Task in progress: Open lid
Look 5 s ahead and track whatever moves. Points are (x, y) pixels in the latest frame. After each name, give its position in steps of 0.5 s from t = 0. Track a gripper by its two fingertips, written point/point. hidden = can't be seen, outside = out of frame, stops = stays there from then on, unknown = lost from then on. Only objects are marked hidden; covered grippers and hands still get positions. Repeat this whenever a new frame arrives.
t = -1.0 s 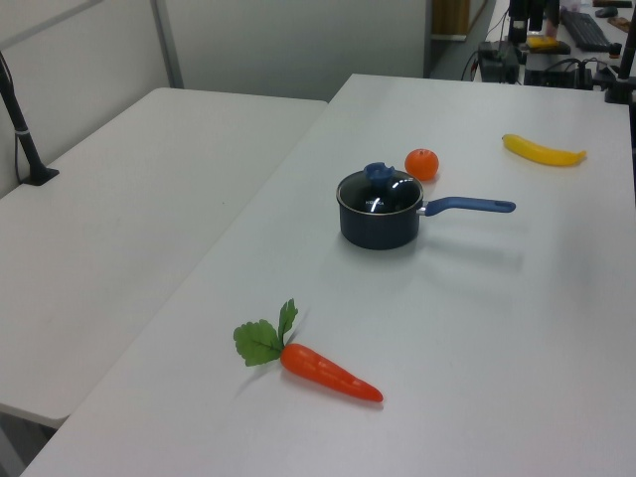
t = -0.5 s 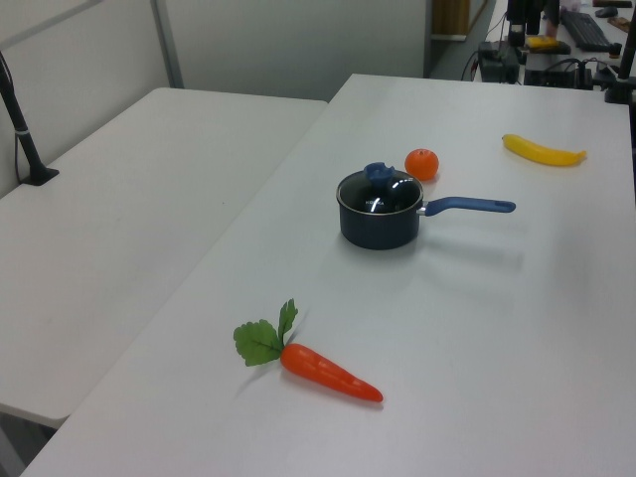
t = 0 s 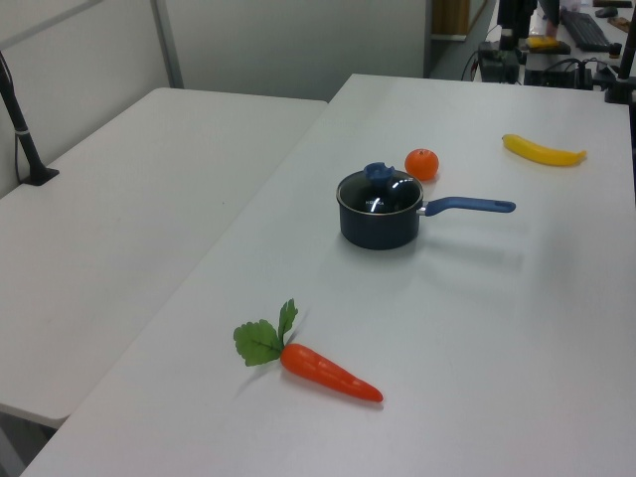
glass lid with blue knob: (380, 190) (380, 190) (380, 190) (380, 190) (380, 190) (380, 190) (380, 190) (380, 190) (379, 189) (380, 183) (409, 146)
gripper: (523, 37)/(508, 49) (501, 48)/(484, 61) (466, 72)/(448, 85) (420, 109)/(402, 122) (394, 145)/(376, 161) (388, 161)/(371, 175) (385, 163)/(370, 177) (384, 166)/(370, 179) (383, 168)/(370, 180) (384, 161)/(371, 173) (407, 125)/(392, 134)

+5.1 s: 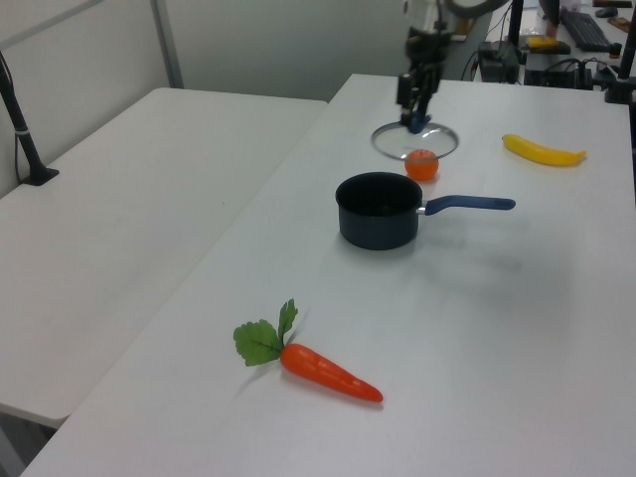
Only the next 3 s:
glass lid with blue knob: (414, 139) (482, 141) (496, 166) (495, 175) stops
gripper: (419, 118)/(405, 126) (485, 119)/(473, 127) (499, 147)/(489, 157) (497, 156)/(487, 166) (500, 151)/(485, 164) (500, 103)/(483, 117) (509, 83)/(496, 99)

